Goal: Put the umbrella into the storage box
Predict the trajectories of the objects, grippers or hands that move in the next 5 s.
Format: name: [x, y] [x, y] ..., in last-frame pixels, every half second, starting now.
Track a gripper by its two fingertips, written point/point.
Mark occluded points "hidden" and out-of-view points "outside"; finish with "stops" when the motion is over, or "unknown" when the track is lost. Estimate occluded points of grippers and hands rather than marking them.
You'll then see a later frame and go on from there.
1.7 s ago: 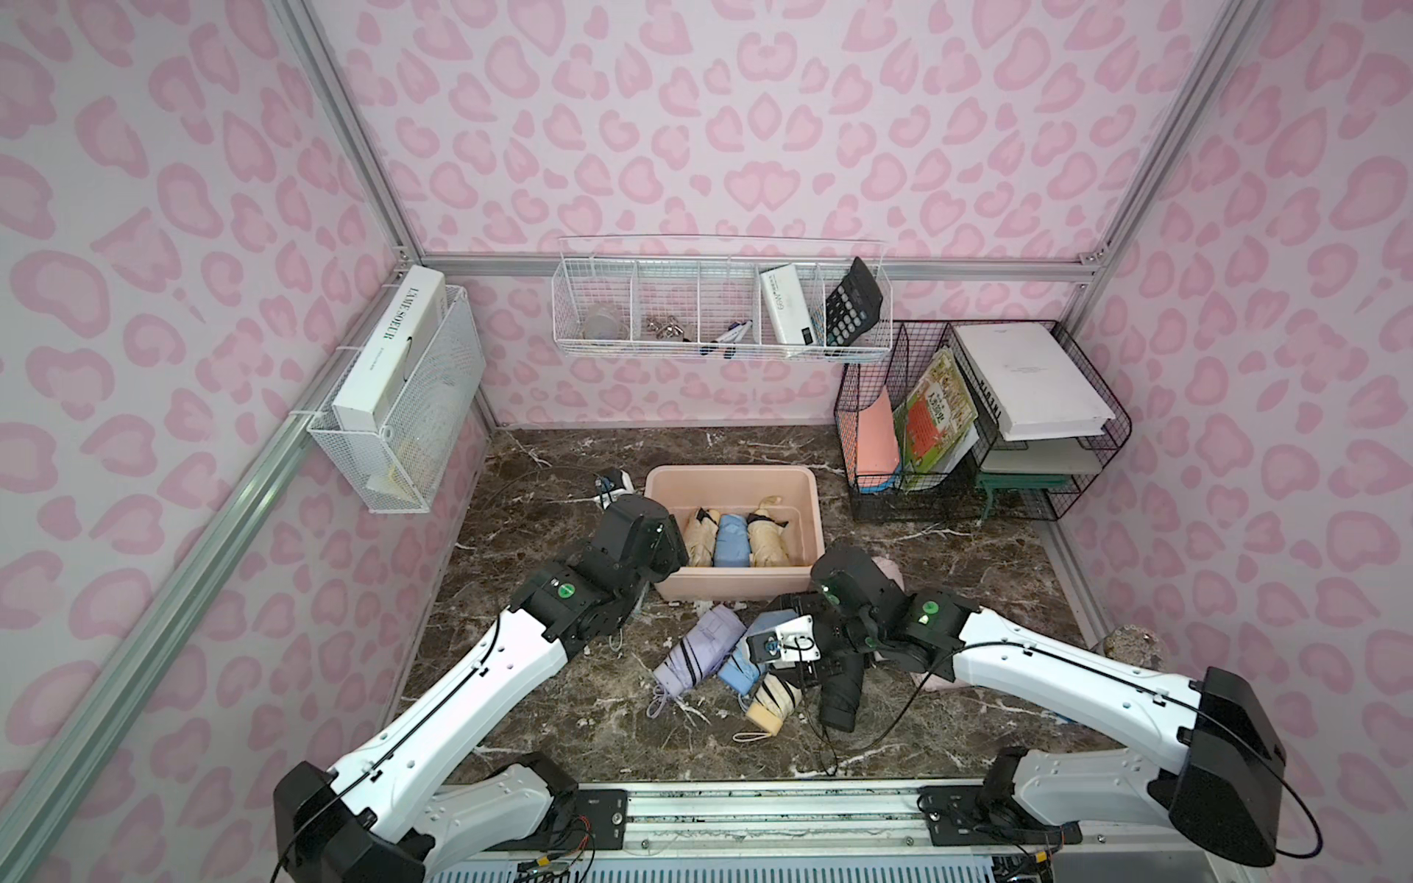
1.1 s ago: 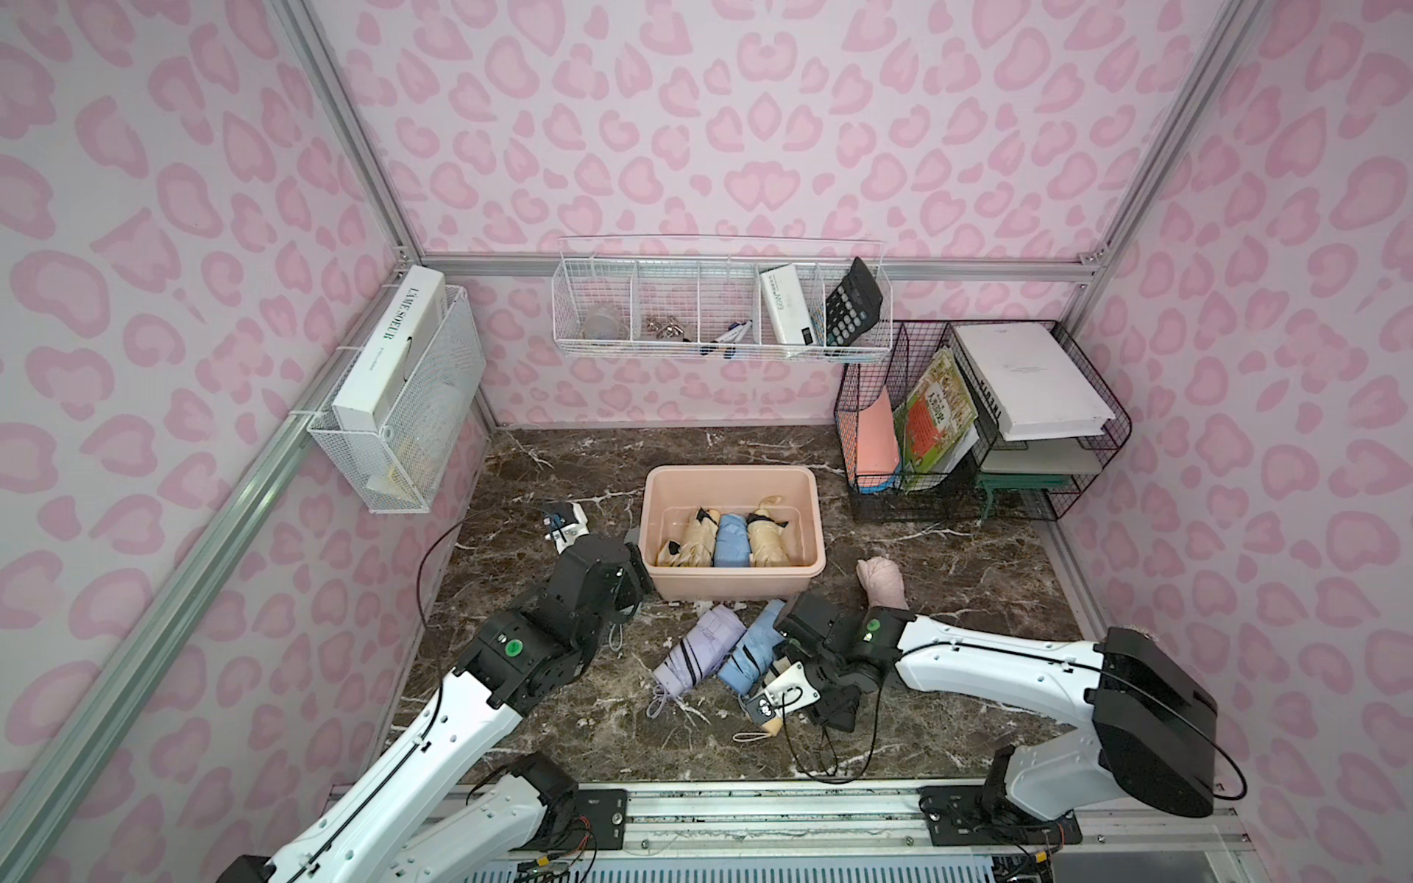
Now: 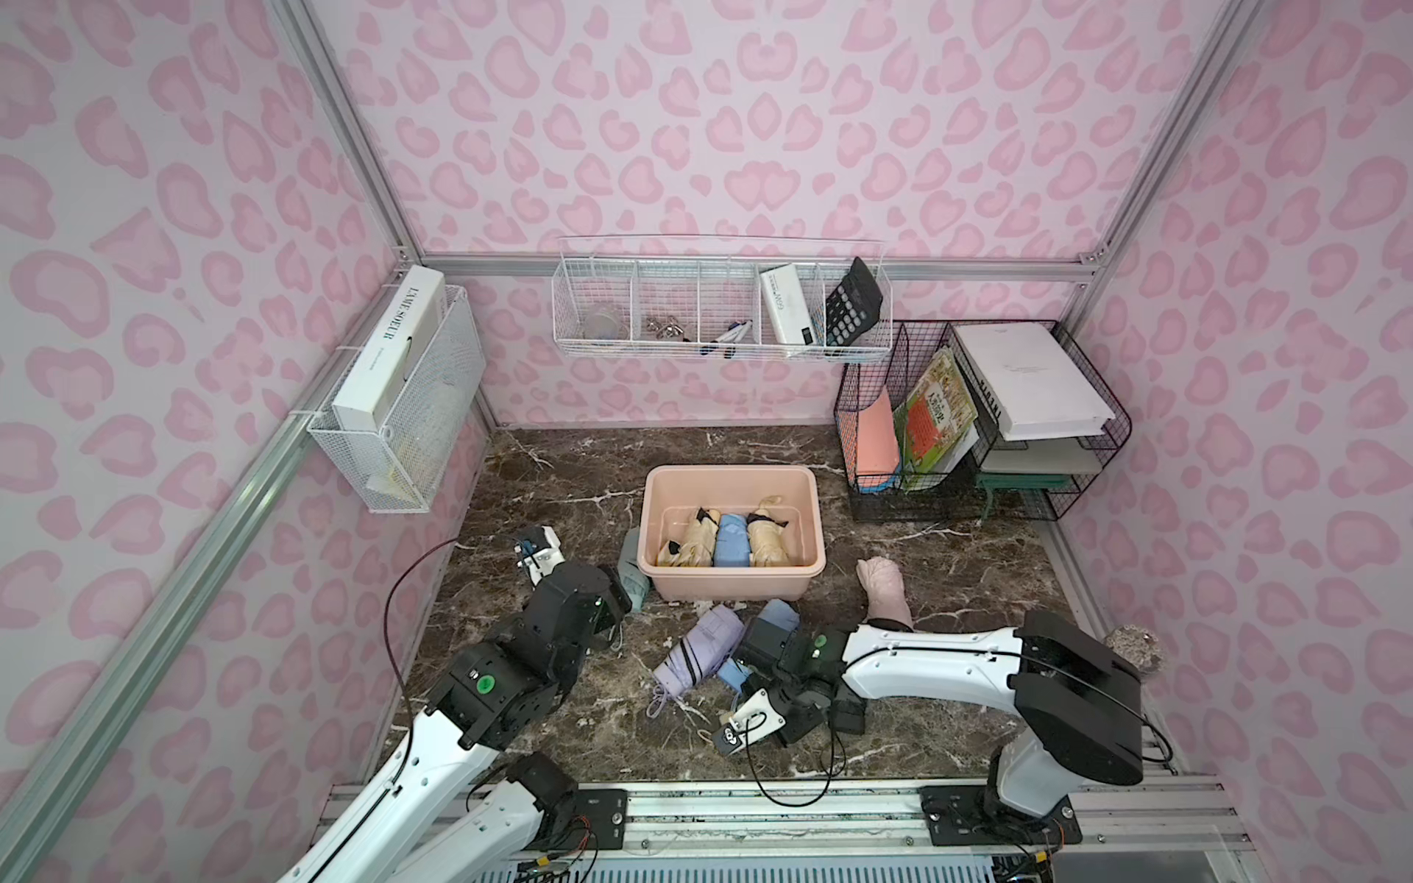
beige folded umbrella: [779, 691] [774, 701] [771, 706] [769, 706] [754, 693] [730, 654] [725, 571] [720, 488] [701, 505] [686, 521] [683, 531]
robot's left gripper: [571, 588]/[614, 567] [567, 591]/[610, 569] [563, 590]/[606, 568] [561, 588]/[604, 566] [561, 584]/[604, 563] [575, 576]/[618, 557] [600, 562]/[642, 550] [619, 546]/[654, 540] [625, 552]/[654, 547] [636, 552]/[656, 550] [639, 553]/[657, 551]
robot's right gripper: [772, 737]/[752, 704] [778, 739]/[757, 698] [776, 732]/[761, 701] [772, 727]/[763, 709] [760, 723]/[752, 701] [718, 675]/[719, 650] [704, 560]/[718, 545] [701, 490]/[717, 488] [680, 483]/[695, 484] [670, 512]/[684, 515] [659, 518]/[684, 524]

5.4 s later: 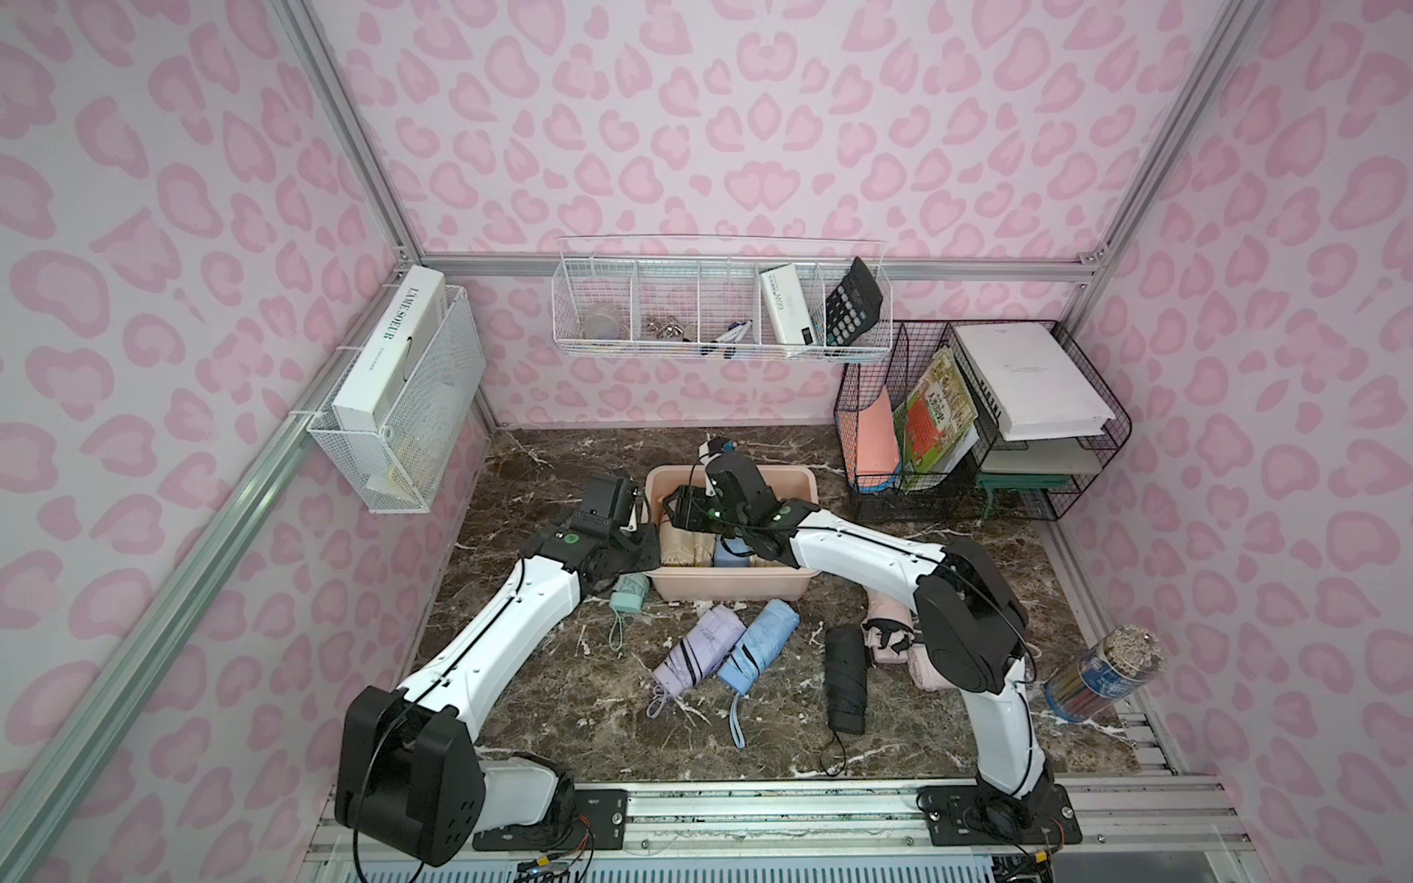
blue folded umbrella: [757, 645] [757, 645] [757, 645] [757, 645] [757, 645] [757, 645] [758, 646] [759, 659] [756, 685] [748, 665] [735, 614]
robot's left gripper: [635, 549]/[656, 546] [634, 548]/[651, 545] [627, 539]/[650, 535] [570, 544]/[610, 528] [576, 616]/[613, 593] [576, 636]/[611, 609] [570, 638]/[604, 609] [566, 636]/[600, 606] [560, 624]/[590, 597] [561, 624]/[589, 596] [571, 613]/[603, 588]
robot's right gripper: [664, 502]/[693, 505] [668, 532]/[676, 532] [661, 526]/[677, 526] [689, 504]/[715, 499] [723, 565]/[752, 540] [760, 685]/[747, 636] [777, 668]/[759, 625] [772, 662]/[757, 629] [769, 713]/[758, 687] [747, 713]/[742, 695] [753, 709]/[749, 690]

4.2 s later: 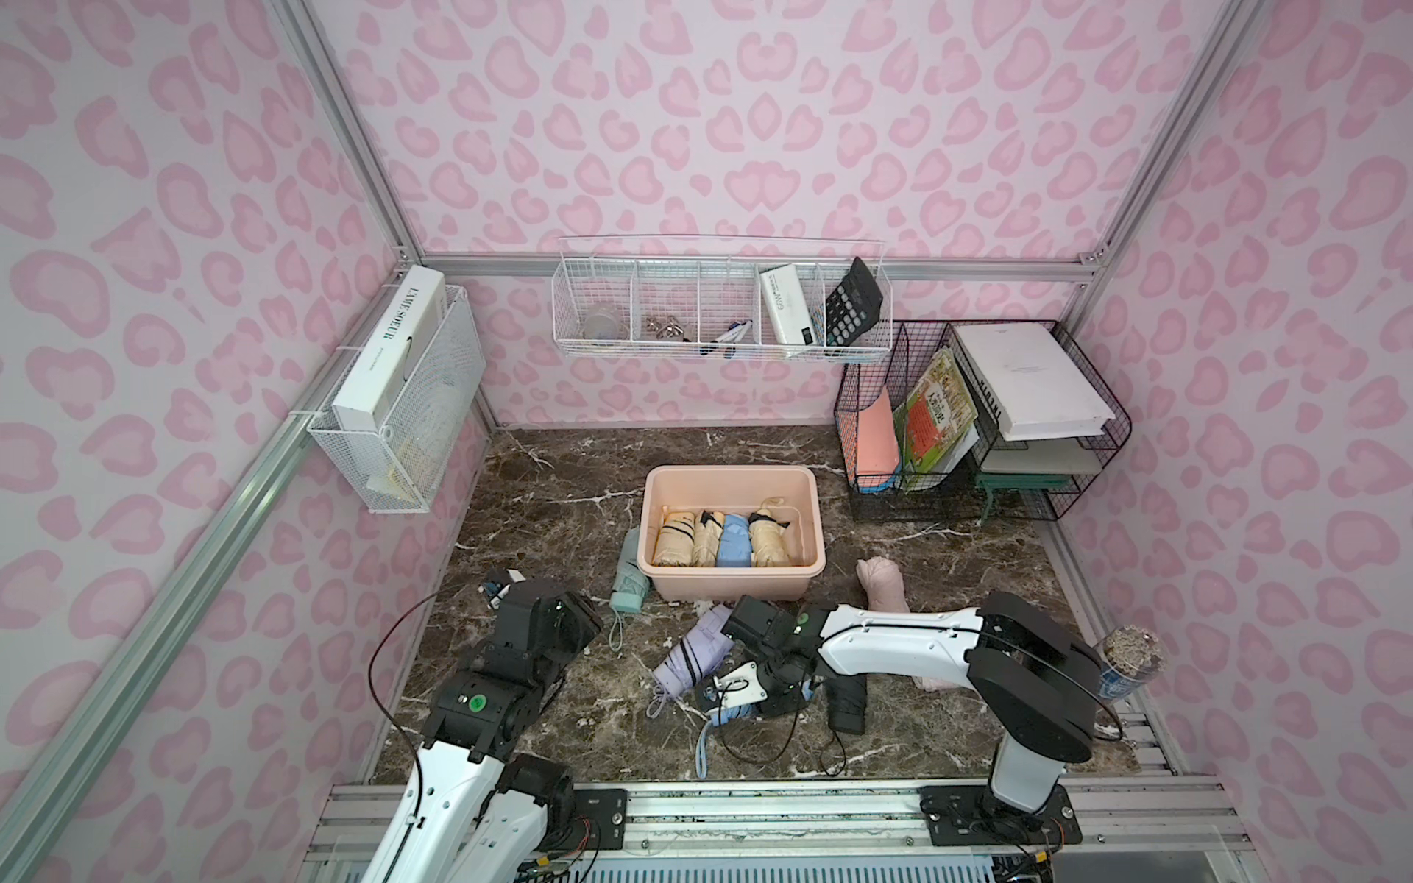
blue folded umbrella: [755, 695] [743, 645] [730, 594] [718, 543] [699, 536] [680, 529] stops
robot's left gripper: [562, 628]/[590, 601] [561, 624]/[589, 597] [578, 596]/[613, 572] [582, 591]/[623, 577] [590, 574]/[631, 561] [590, 578]/[629, 564] [586, 583]/[626, 569] [605, 576]/[645, 575] [664, 605]/[693, 637] [661, 616]/[700, 646] [666, 636]/[709, 656]
robot's right gripper: [761, 715]/[754, 696] [746, 711]/[741, 693] [733, 680]/[732, 659] [702, 543]/[716, 534] [687, 486]/[701, 488] [662, 507]/[674, 510] [651, 514]/[679, 525] [677, 492]/[713, 497] [753, 511]/[792, 499] [811, 512]/[854, 505] [841, 512]/[885, 506]

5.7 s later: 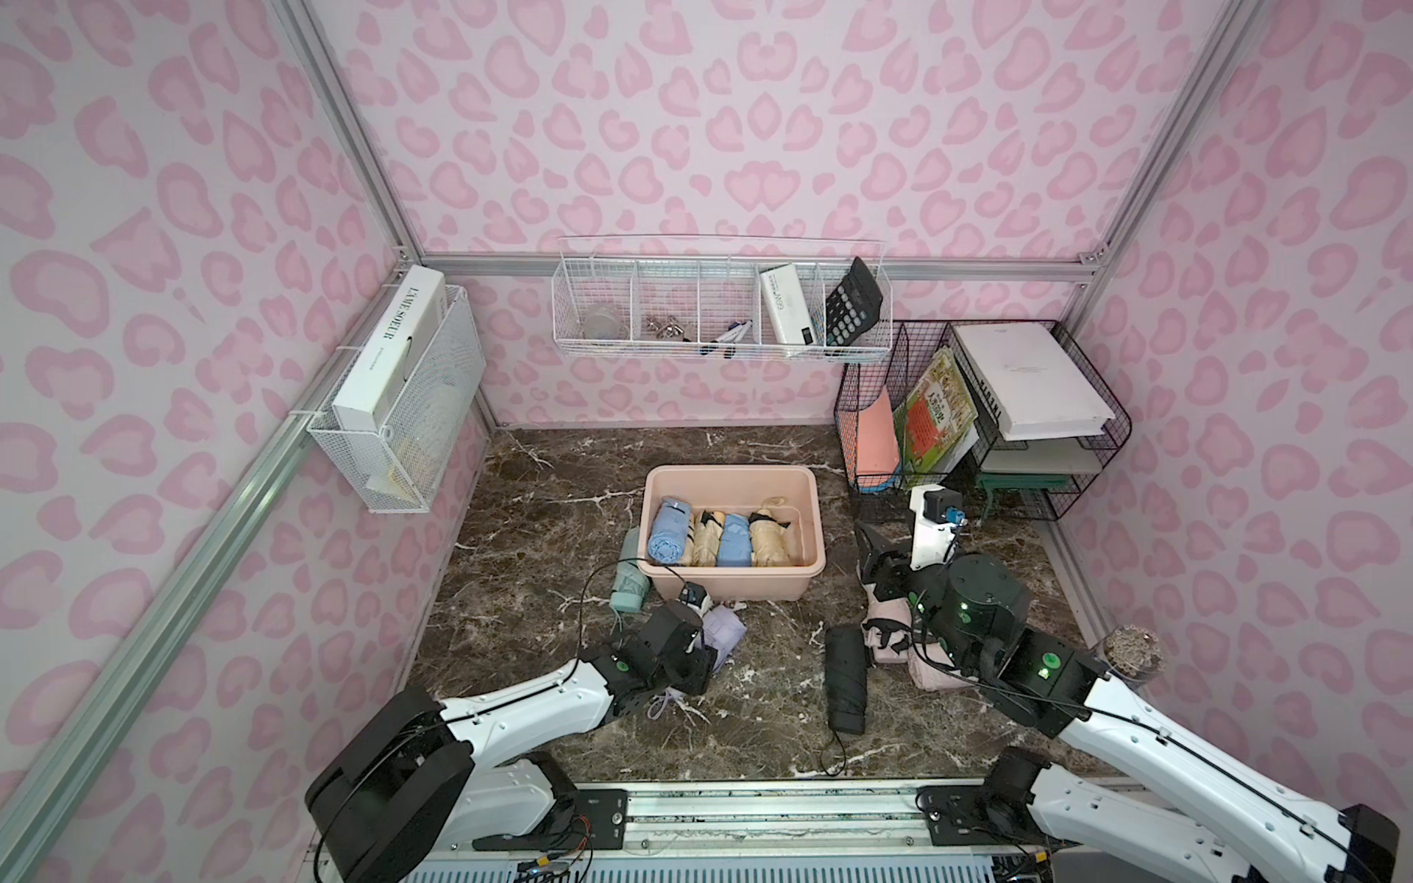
lavender folded umbrella: [702, 651] [710, 657] [715, 662] [718, 664] [719, 666] [726, 674] [735, 686] [742, 696] [746, 697] [746, 689] [736, 648]
robot's left gripper: [683, 646]/[715, 659] [702, 665]/[727, 682] [645, 596]/[692, 608] [561, 599]/[613, 589] [537, 603]/[590, 588] [534, 602]/[588, 586] [543, 603]/[597, 587] [539, 604]/[591, 586] [538, 602]/[591, 584] [542, 600]/[594, 583] [575, 564]/[627, 551]
robot's right gripper: [856, 523]/[899, 516] [820, 532]/[861, 516] [764, 626]/[770, 569] [743, 680]/[718, 634] [734, 686]/[704, 644] [752, 697]/[728, 655] [761, 721]/[736, 674] [757, 717]/[742, 687] [755, 715]/[745, 693] [747, 710]/[740, 686] [717, 671]/[719, 644]

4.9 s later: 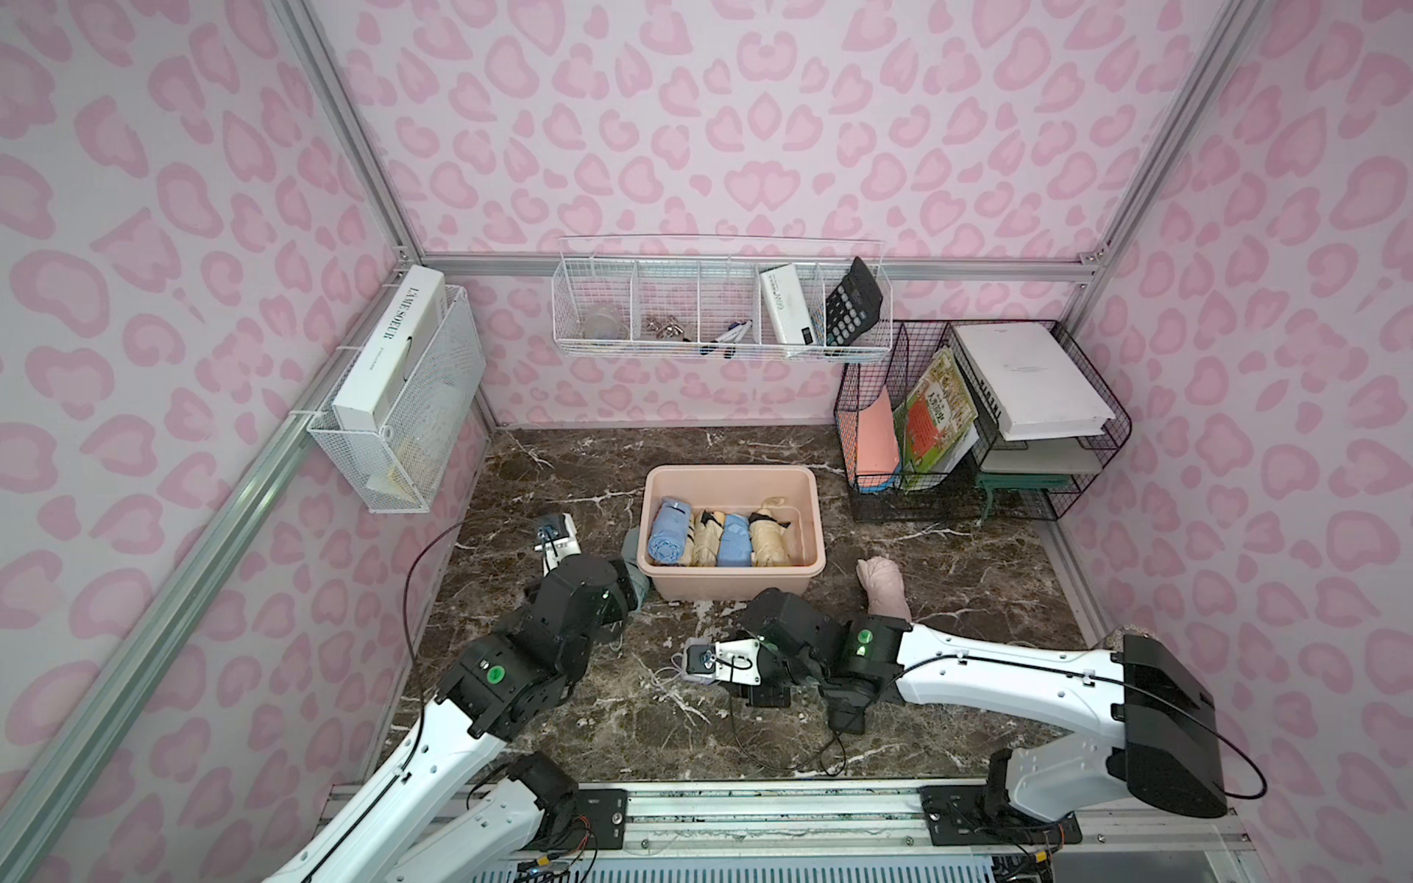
lavender folded umbrella: [737, 662] [731, 592] [720, 499] [707, 507] [712, 522] [718, 525] [725, 525] stops
robot's left gripper: [569, 574]/[621, 560] [590, 545]/[638, 531] [609, 539]/[651, 532] [622, 545]/[654, 541] [639, 552]/[661, 548] [641, 552]/[664, 548] [623, 536]/[658, 531] [604, 547]/[641, 540] [598, 552]/[634, 542] [593, 553]/[631, 540] [587, 557]/[625, 544]
robot's right gripper: [721, 681]/[721, 655] [711, 599]/[722, 577] [699, 487]/[716, 483] [688, 491]/[703, 494] [691, 514]/[708, 518] [682, 505]/[711, 510] [706, 498]/[740, 497] [789, 597]/[828, 592] [832, 668]/[876, 669] [823, 691]/[863, 692] [832, 683]/[853, 683]

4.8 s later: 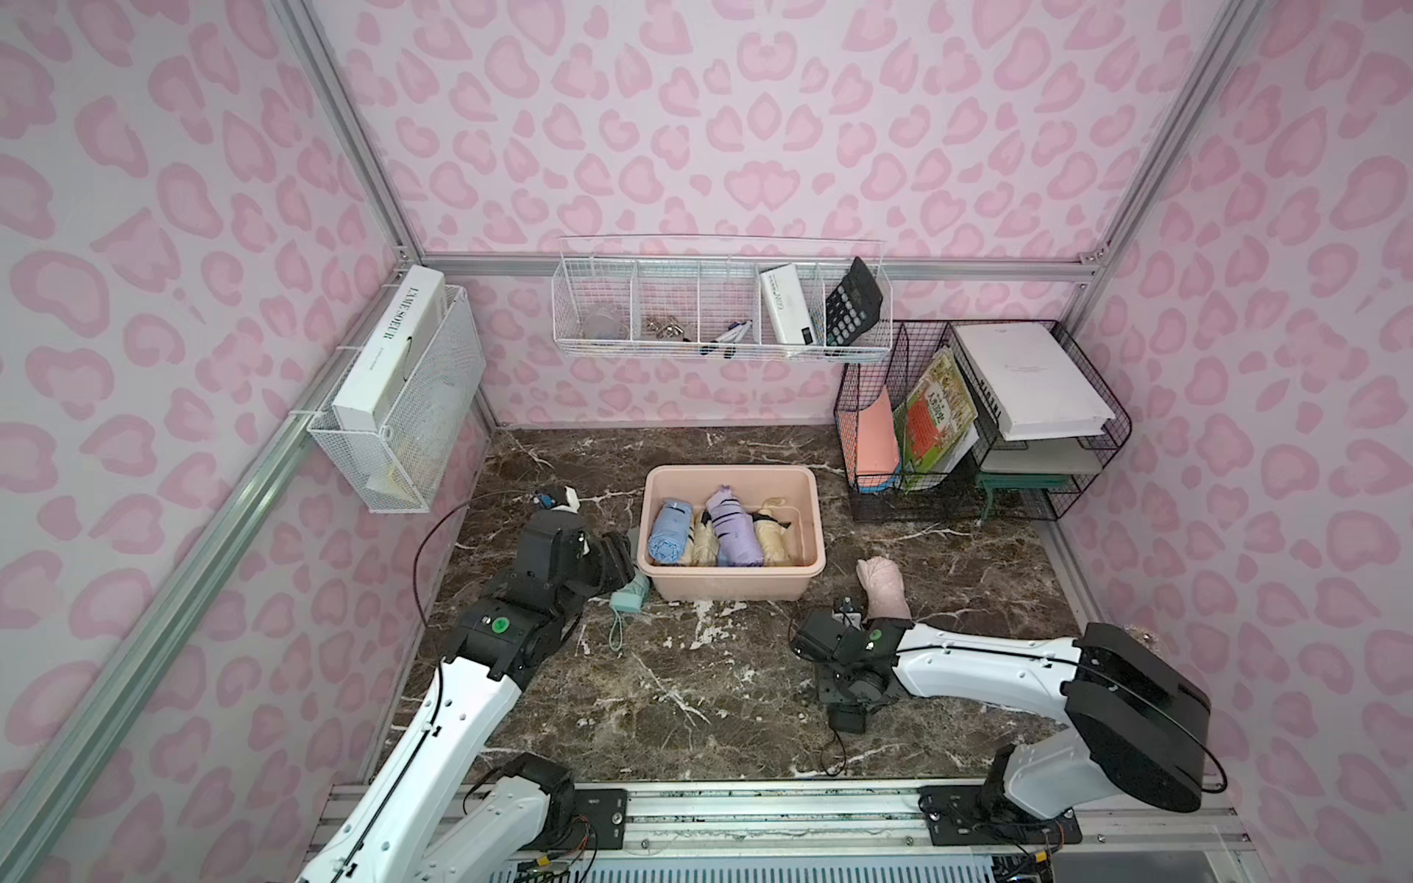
black folded umbrella: [843, 678] [836, 681] [829, 683] [824, 685] [819, 687] [819, 687] [817, 691] [810, 700] [799, 706] [787, 711] [777, 715]
robot's left gripper: [590, 554]/[628, 541] [589, 560]/[627, 547] [612, 577]/[647, 566] [673, 605]/[708, 602] [786, 636]/[803, 685] [820, 671]/[791, 720] [841, 665]/[806, 707] [826, 678]/[804, 705] [802, 700]/[779, 735] [786, 706]/[776, 724] [773, 697]/[766, 720]
robot's right gripper: [825, 684]/[858, 684] [836, 687]/[847, 687] [835, 678]/[838, 677] [820, 657]/[849, 655] [871, 611]/[902, 614] [892, 604]/[924, 607] [892, 605]/[924, 607] [897, 605]/[927, 607] [899, 610]/[929, 611] [900, 612]/[929, 613] [887, 606]/[916, 607]

